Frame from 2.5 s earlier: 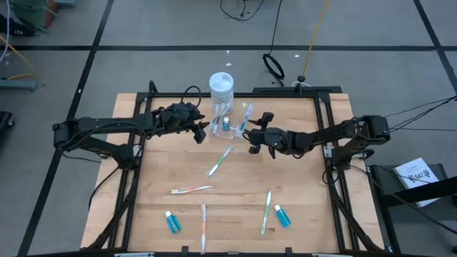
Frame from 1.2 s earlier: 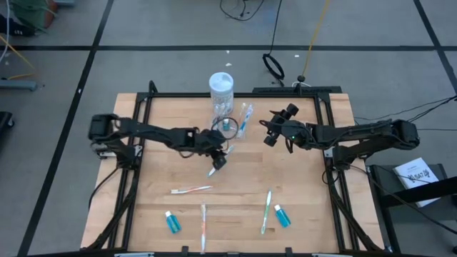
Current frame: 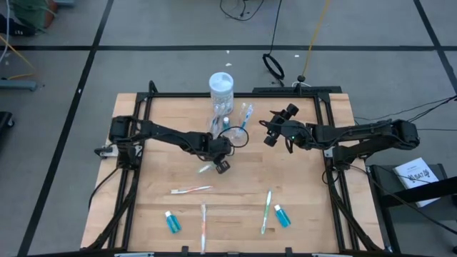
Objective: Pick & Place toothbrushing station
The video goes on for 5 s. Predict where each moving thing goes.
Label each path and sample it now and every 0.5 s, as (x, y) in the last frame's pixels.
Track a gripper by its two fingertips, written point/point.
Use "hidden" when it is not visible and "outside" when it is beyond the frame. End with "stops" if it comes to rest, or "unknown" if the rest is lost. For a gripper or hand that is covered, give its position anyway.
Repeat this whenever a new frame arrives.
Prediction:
green and white toothbrush: (216, 162) (213, 132) (214, 118) stops
robot's left gripper: (222, 155)/(222, 156) (215, 126)/(215, 126) (213, 107)/(213, 107) (218, 113)/(219, 113) (217, 115)/(217, 116) (215, 114)/(219, 118) (211, 116)/(218, 122) (217, 122)/(221, 131) (196, 164)/(194, 172) (180, 204)/(174, 211) (173, 211)/(167, 218)

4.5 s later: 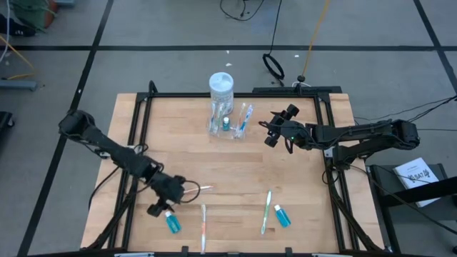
robot's left gripper: (180, 204)/(174, 211) (173, 211)/(167, 218) (172, 209)/(167, 216) (185, 204)/(182, 212) (185, 204)/(187, 210) (173, 217)/(180, 221) (171, 218)/(179, 221) (158, 219)/(167, 219) (164, 214)/(173, 213) (164, 216)/(173, 216) (171, 213)/(175, 214)

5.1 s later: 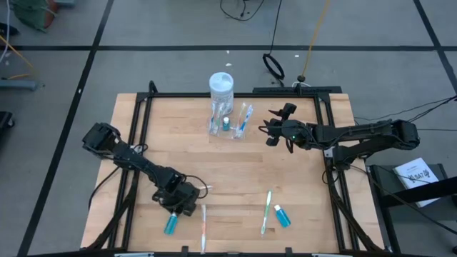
small blue mouthwash bottle: (171, 223) (198, 185) (221, 129) (225, 128) (227, 131) stops
orange and white toothbrush: (191, 190) (192, 188) (199, 168) stops
robot's left gripper: (174, 213)/(178, 215) (204, 177)/(205, 179) (223, 119)/(225, 123) (225, 119)/(227, 123) (224, 121)/(227, 125) (224, 120)/(228, 125) (221, 123)/(224, 129) (218, 123)/(220, 130) (217, 113)/(219, 121) (218, 109)/(220, 117) (217, 105)/(220, 114)
robot's right gripper: (264, 119)/(269, 111) (264, 119)/(269, 111) (263, 118)/(268, 109) (263, 118)/(268, 109) (263, 118)/(268, 109) (263, 118)/(268, 109) (263, 118)/(268, 109) (264, 126)/(269, 118) (249, 153)/(253, 143) (236, 174)/(238, 165) (266, 211)/(263, 201)

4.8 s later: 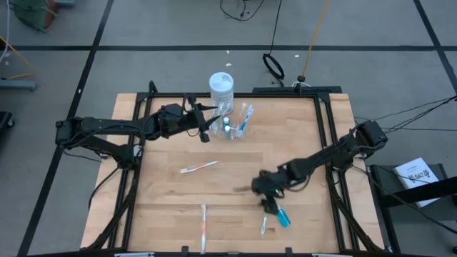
green and white toothbrush: (266, 212) (264, 210) (259, 194) (251, 157) (242, 120) (236, 137) (236, 136) (236, 136) (234, 136) (232, 135) (236, 136)
robot's left gripper: (218, 107)/(220, 115) (216, 104)/(219, 112) (216, 104)/(219, 112) (216, 104)/(219, 112) (203, 99)/(208, 106) (219, 127)/(220, 136) (233, 131)/(234, 139) (234, 134)/(234, 136) (234, 133)/(234, 134) (232, 134)/(232, 135) (236, 136)/(236, 137)
robot's right gripper: (257, 205)/(256, 196) (269, 211)/(265, 201) (262, 203)/(260, 199) (243, 174)/(242, 173) (244, 122)/(244, 121) (239, 138)/(239, 137) (239, 137)/(239, 136) (239, 137)/(239, 136) (239, 140)/(239, 131) stops

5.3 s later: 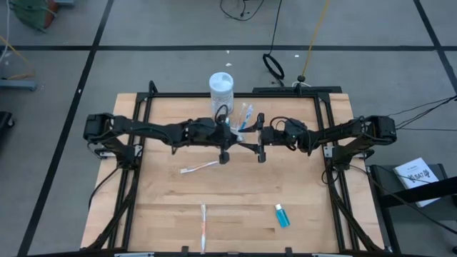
green and white toothbrush: (239, 137) (240, 137) (240, 137) (241, 137) (241, 135) (242, 125) (240, 122) (237, 122) stops
robot's left gripper: (242, 139)/(242, 139) (243, 139)/(243, 139) (243, 138)/(243, 139) (243, 138)/(243, 139) (242, 134)/(243, 140) (224, 123)/(226, 131) (220, 119)/(223, 128) (217, 122)/(220, 130) (216, 123)/(219, 131) (215, 124)/(217, 132) (209, 131)/(212, 139)
robot's right gripper: (238, 142)/(239, 131) (238, 141)/(238, 134) (238, 138)/(238, 135) (238, 138)/(238, 136) (238, 138)/(238, 136) (240, 121)/(241, 120) (233, 114)/(234, 112) (233, 119)/(234, 118) (233, 118)/(235, 115) (232, 124)/(236, 115) (246, 128)/(249, 119)

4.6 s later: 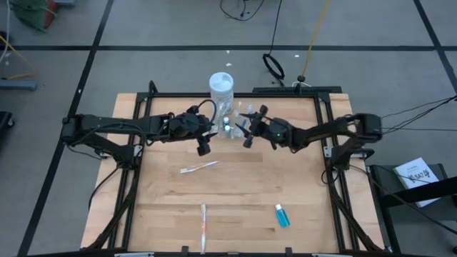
orange and white toothbrush: (199, 167) (199, 167) (199, 167) (199, 167) (205, 165) (209, 165) (210, 167) (211, 169) (216, 169) (224, 168) (224, 168)
robot's left gripper: (214, 124)/(217, 132) (207, 134)/(209, 142) (194, 158)/(192, 165) (200, 169)/(193, 170) (202, 168)/(195, 169) (216, 167)/(210, 169) (207, 163)/(201, 161) (205, 177)/(199, 176) (213, 181)/(208, 180) (226, 174)/(219, 177) (227, 170)/(221, 174)
robot's right gripper: (235, 123)/(239, 114) (247, 128)/(250, 119) stops

